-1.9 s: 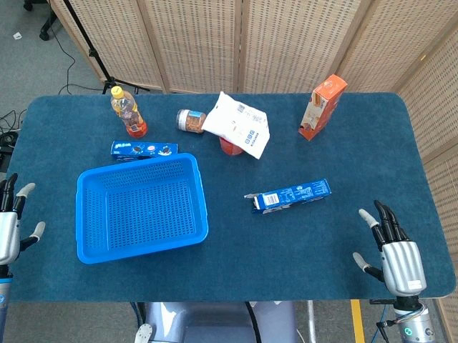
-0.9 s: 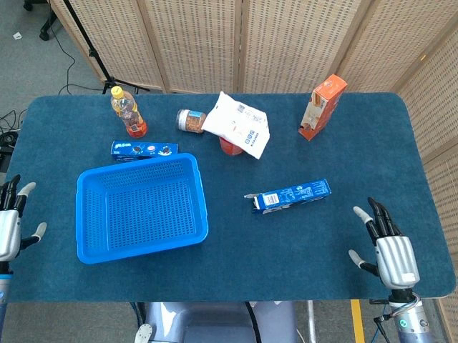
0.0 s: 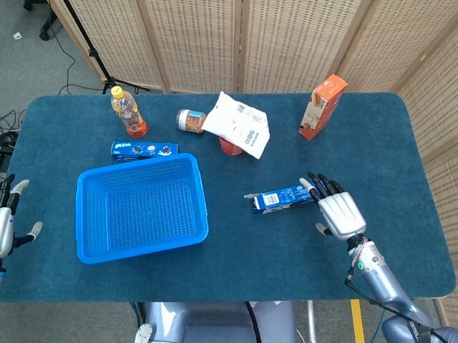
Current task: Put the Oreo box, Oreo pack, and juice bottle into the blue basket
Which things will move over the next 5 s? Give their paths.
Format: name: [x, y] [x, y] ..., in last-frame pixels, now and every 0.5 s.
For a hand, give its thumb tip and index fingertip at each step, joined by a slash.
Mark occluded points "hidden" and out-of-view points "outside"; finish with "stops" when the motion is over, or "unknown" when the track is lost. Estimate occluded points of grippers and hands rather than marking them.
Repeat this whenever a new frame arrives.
blue Oreo box with torn flap: [291, 196] [291, 196] [291, 196] [292, 196] [296, 204] [292, 200] [283, 197] [253, 198] [233, 209] [224, 216] [217, 218]
left robot hand: [40, 223]/[28, 181] [41, 224]/[29, 182] [44, 225]/[32, 183] [48, 227]/[38, 185] [54, 229]/[45, 188] [52, 228]/[42, 187] [50, 227]/[39, 185] [49, 227]/[37, 184] [49, 227]/[37, 184] [47, 226]/[35, 183] [46, 225]/[33, 182]
right robot hand: [318, 225]/[301, 179] [309, 216]/[292, 173] [299, 216]/[282, 174] [293, 216]/[278, 182] [294, 215]/[285, 191] [290, 212]/[282, 188] [281, 209]/[273, 184] [253, 210]/[242, 185] [233, 222]/[221, 197] [225, 228]/[212, 203] [217, 230]/[204, 205]

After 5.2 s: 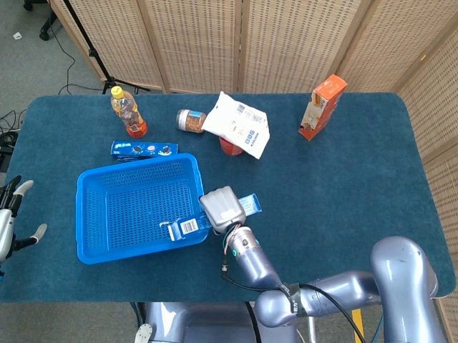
blue Oreo box with torn flap: [214, 218] [207, 218] [190, 219] [174, 223] [169, 224] [170, 221] [151, 209] stops
left robot hand: [45, 225]/[32, 182] [43, 224]/[29, 181] [41, 224]/[28, 181] [40, 224]/[27, 180] [41, 224]/[27, 180] [42, 224]/[29, 181] [41, 224]/[28, 181] [44, 226]/[32, 182] [47, 227]/[35, 184] [49, 229]/[39, 186] [51, 230]/[43, 187]
right robot hand: [215, 231]/[202, 205] [208, 232]/[195, 205] [192, 232]/[181, 205] [177, 237]/[164, 208] [171, 236]/[154, 200] [170, 231]/[148, 184] [185, 208]/[167, 158] [232, 197]/[220, 146] [273, 210]/[273, 157] [317, 231]/[324, 181] [337, 243]/[346, 195]

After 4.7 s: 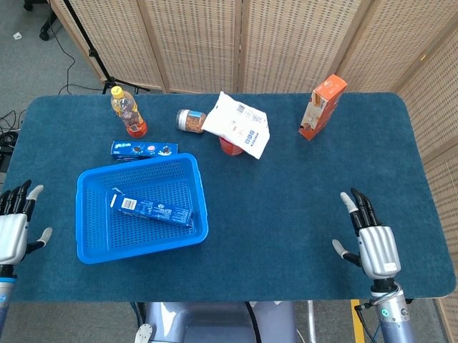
left robot hand: [50, 229]/[41, 186] [51, 230]/[43, 187] [53, 230]/[46, 188] [57, 226]/[50, 184] [71, 198]/[68, 155] [87, 175]/[89, 137] [97, 165]/[100, 133] [104, 158]/[108, 131] [112, 157]/[118, 131] [120, 159]/[126, 135] [123, 158]/[130, 138]
right robot hand: [334, 242]/[342, 194] [339, 244]/[349, 196] [343, 246]/[355, 199] [342, 246]/[355, 199] [345, 244]/[360, 196] [352, 240]/[371, 193] [355, 239]/[375, 192] [357, 238]/[378, 191] [359, 238]/[380, 191] stops

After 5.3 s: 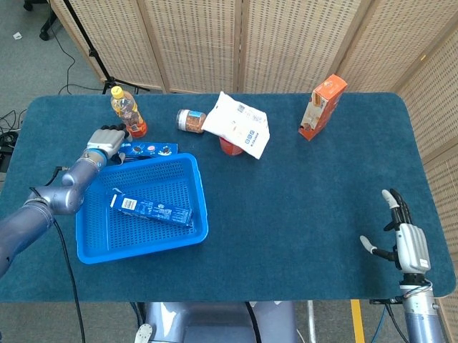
blue and pink Oreo pack: [145, 151] [145, 151] [145, 151] [145, 151] [145, 151] [145, 151] [145, 151] [147, 150] [153, 147] [154, 141] [148, 134]
left robot hand: [124, 156]/[131, 140] [124, 156]/[131, 140] [122, 159]/[129, 135] [121, 157]/[127, 133] [123, 159]/[129, 136] [124, 160]/[131, 139] [126, 160]/[133, 140] [129, 158]/[134, 138] [133, 154]/[138, 133] [134, 148]/[140, 125] [134, 140]/[140, 116]

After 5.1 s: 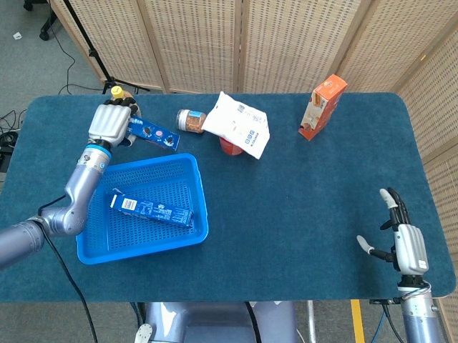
blue and pink Oreo pack: [147, 132] [156, 126] [180, 146] [185, 171] [169, 180] [144, 183] [125, 186] [133, 189] [140, 191] stops
left robot hand: [134, 139]/[140, 114] [141, 134]/[147, 108] [159, 152]/[169, 126] [163, 175]/[176, 150] [147, 185]/[160, 160] [128, 191]/[140, 162] [111, 194]/[125, 154] [102, 188]/[111, 143] [99, 179]/[97, 135] [95, 165]/[81, 122] [93, 152]/[74, 112]
right robot hand: [359, 237]/[381, 190] [359, 237]/[382, 190] [358, 237]/[381, 191] [359, 237]/[382, 191] [358, 238]/[381, 192] [357, 239]/[378, 193] [355, 240]/[376, 193] [353, 240]/[374, 194] stops

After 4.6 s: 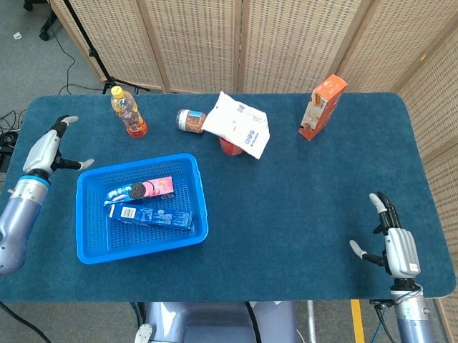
left robot hand: [93, 161]/[77, 118] [93, 149]/[74, 109] [94, 140]/[74, 103] [104, 137]/[84, 101] [121, 136]/[102, 101] [133, 134]/[114, 99] [132, 131]/[115, 94] [127, 127]/[112, 91] [123, 122]/[113, 95] [125, 122]/[116, 98] [132, 125]/[125, 103]
right robot hand: [351, 242]/[371, 194] [351, 242]/[370, 195] [351, 242]/[369, 196] [351, 242]/[370, 197] [350, 243]/[368, 198] [349, 244]/[366, 198] [349, 244]/[365, 199] stops

